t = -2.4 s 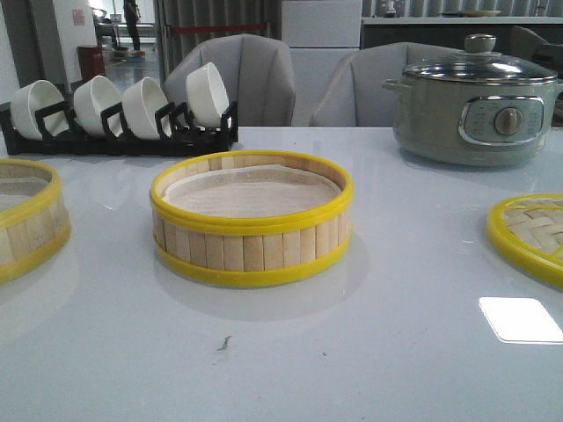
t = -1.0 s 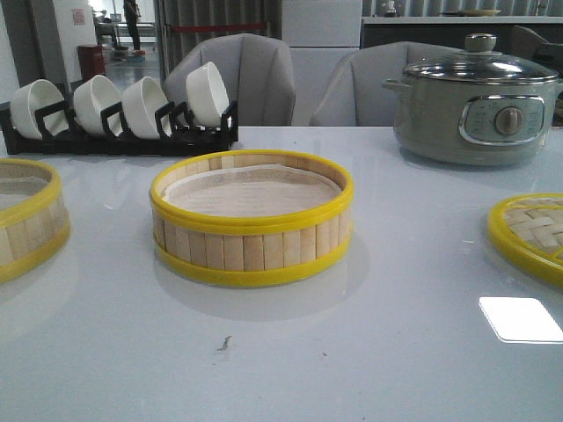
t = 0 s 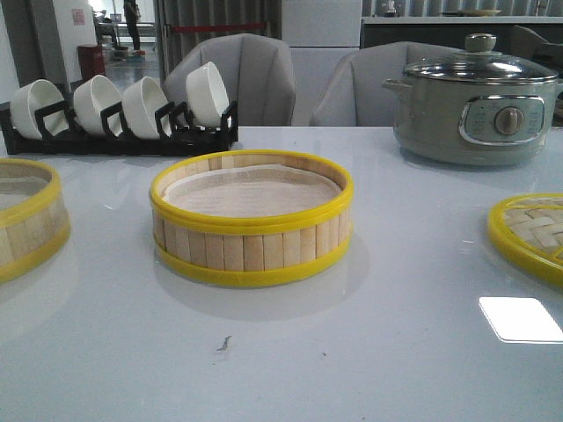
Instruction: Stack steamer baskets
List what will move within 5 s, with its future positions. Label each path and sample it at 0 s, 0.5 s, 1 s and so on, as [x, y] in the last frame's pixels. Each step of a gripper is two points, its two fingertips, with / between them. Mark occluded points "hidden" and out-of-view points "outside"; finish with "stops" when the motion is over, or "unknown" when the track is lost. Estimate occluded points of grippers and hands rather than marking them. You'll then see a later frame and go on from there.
bamboo steamer basket with yellow rims: [28, 219] [28, 219] [28, 219] [28, 218] [62, 146] [163, 113] [219, 150] [242, 165] [251, 164] stops
left gripper: outside [0, 104]/[16, 105] [8, 190]/[57, 194] [36, 224]/[58, 232] [111, 123]/[134, 133] [238, 87]/[260, 97] [300, 141]/[322, 151] [326, 163]/[348, 172] [334, 167]/[357, 177] [332, 168]/[364, 177] [326, 166]/[373, 174]

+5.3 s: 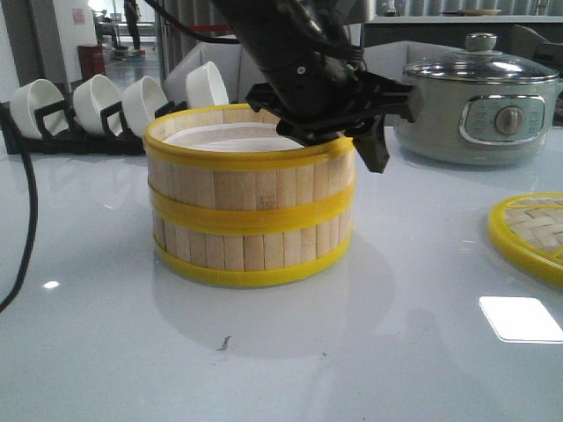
left gripper: [322, 164]/[378, 172] [339, 120]/[394, 127] outside outside outside outside outside outside outside outside outside

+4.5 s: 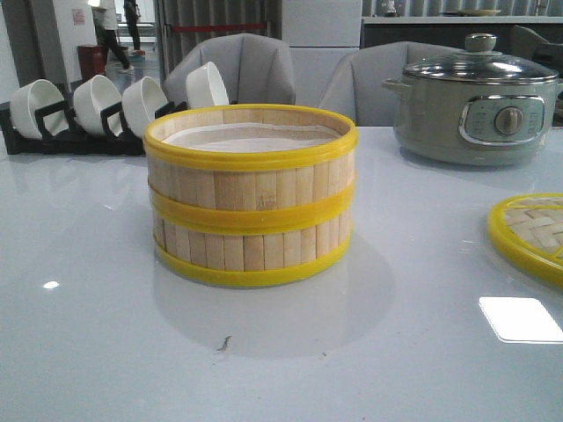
woven steamer lid with yellow rim: [531, 236] [531, 236] [531, 236] [531, 236] [531, 236] [531, 236] [530, 237] [526, 237] [509, 193] [431, 113] [257, 104]
right gripper: outside outside outside outside outside outside outside outside outside [433, 72]/[461, 73] [253, 63]/[281, 63]

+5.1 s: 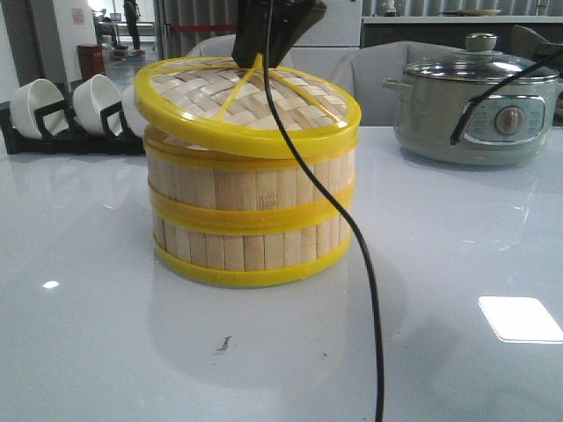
woven steamer lid with yellow rim: [247, 107] [249, 119] [249, 126] stops
right gripper: [244, 67]/[271, 67] [240, 80]/[267, 80] [238, 89]/[264, 89] [231, 82]/[269, 81] outside outside outside outside outside outside outside

